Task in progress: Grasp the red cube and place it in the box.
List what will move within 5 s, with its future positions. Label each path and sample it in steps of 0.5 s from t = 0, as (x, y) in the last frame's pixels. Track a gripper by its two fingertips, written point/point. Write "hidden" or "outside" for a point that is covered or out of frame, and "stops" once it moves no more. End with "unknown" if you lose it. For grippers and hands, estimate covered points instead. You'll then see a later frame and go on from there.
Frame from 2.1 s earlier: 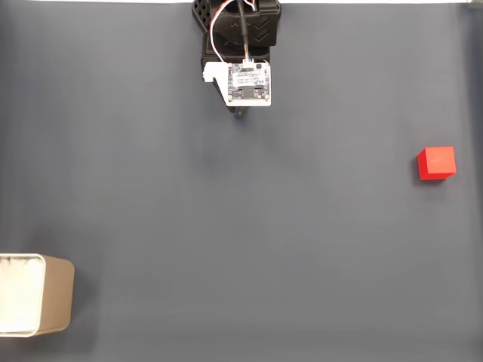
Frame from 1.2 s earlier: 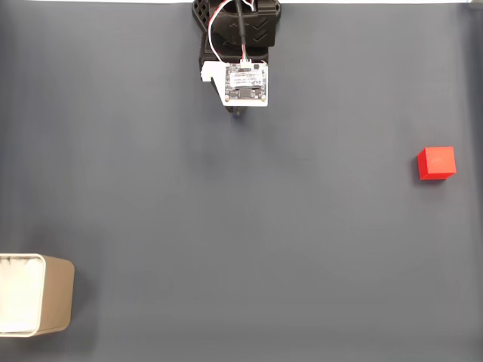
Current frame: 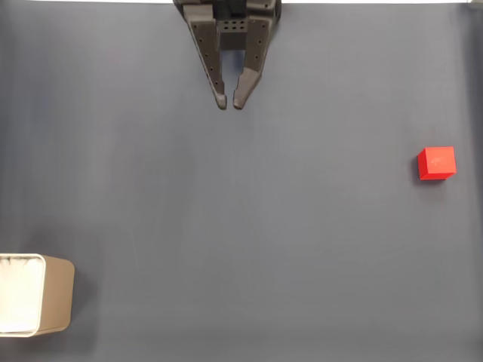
black robot gripper: (223, 108)/(237, 108) (235, 141)/(248, 141) (276, 145)/(288, 144) (338, 128)/(349, 124) (385, 112)/(395, 106) (404, 105)/(413, 97) (410, 103)/(418, 94) (415, 102)/(423, 91) (418, 122)/(426, 109) (419, 140)/(431, 121) (415, 154)/(438, 125)

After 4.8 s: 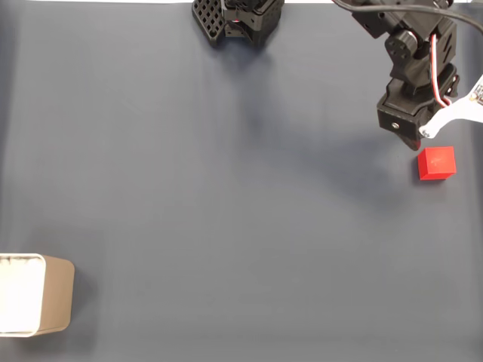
red cube: (437, 163) (437, 163) (437, 163) (437, 163) (437, 161) (438, 158) (440, 154) (443, 153) (449, 154) (454, 155) (455, 155)
black robot gripper: (416, 149)/(435, 124) (413, 161)/(442, 127) (416, 169)/(447, 133) (419, 176)/(452, 139) (422, 179)/(456, 142) (423, 175)/(458, 139) (424, 171)/(460, 136) (429, 168)/(462, 133) (436, 165)/(465, 131) (443, 163)/(468, 130) (444, 168)/(471, 133)

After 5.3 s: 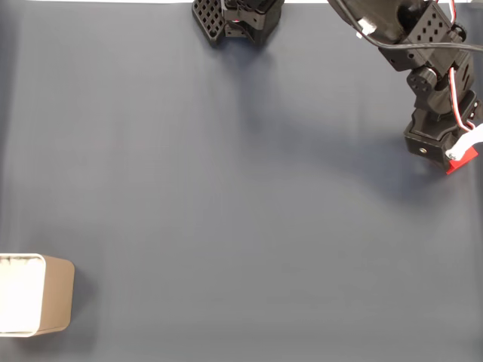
red cube: (456, 155) (456, 151) (454, 147) (454, 144) (454, 144) (452, 145) (452, 146) (452, 146) (451, 147) (447, 151) (441, 159)
black robot gripper: (445, 170)/(472, 135) (453, 169)/(476, 132) (458, 165)/(478, 126) (459, 161)/(477, 124) (450, 162)/(471, 125) (452, 164)/(471, 128) (452, 164)/(469, 131) (450, 163)/(466, 133) (449, 162)/(462, 136) (446, 163)/(458, 140) (437, 172)/(453, 147)

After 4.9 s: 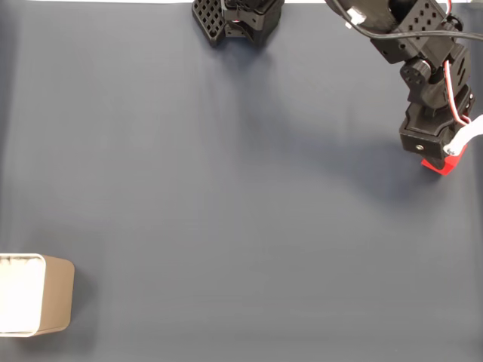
red cube: (443, 156) (432, 172) (415, 197) (377, 234) (306, 264) (221, 280) (147, 293) (88, 302) (41, 302) (15, 298) hidden
black robot gripper: (440, 168)/(454, 144) (425, 186)/(447, 160) (404, 211)/(432, 185) (360, 247)/(395, 225) (285, 272)/(329, 263) (198, 284)/(246, 290) (123, 291)/(173, 307) (65, 293)/(112, 318) (22, 291)/(62, 321) (0, 281)/(22, 313) (0, 268)/(0, 302)

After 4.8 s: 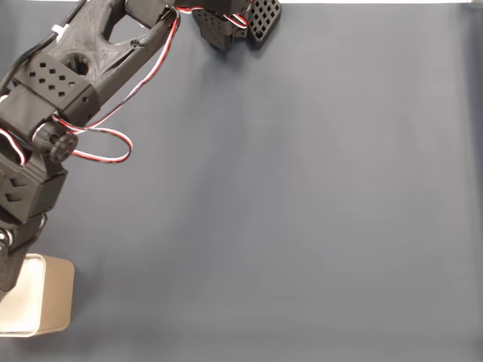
red cube: hidden hidden hidden hidden hidden (6, 290) (19, 299) (24, 302) stops
black robot gripper: (0, 271)/(0, 305) (0, 264)/(0, 298) (0, 265)/(0, 300) (0, 272)/(0, 306) (0, 275)/(0, 308) (0, 274)/(27, 316) (0, 273)/(60, 319) (0, 273)/(73, 321) (0, 273)/(25, 318) (118, 285)/(130, 296) (221, 218)/(231, 218)

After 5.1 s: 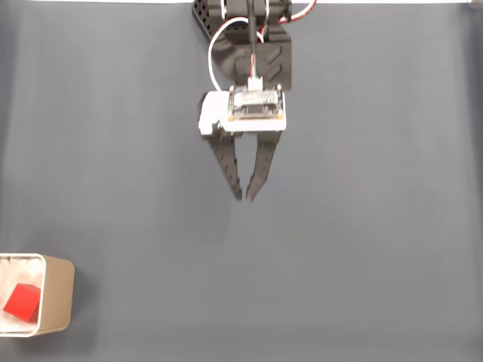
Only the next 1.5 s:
black robot gripper: (240, 200)/(249, 200) (235, 138)/(243, 142) (231, 112)/(240, 116) (231, 112)/(241, 115)

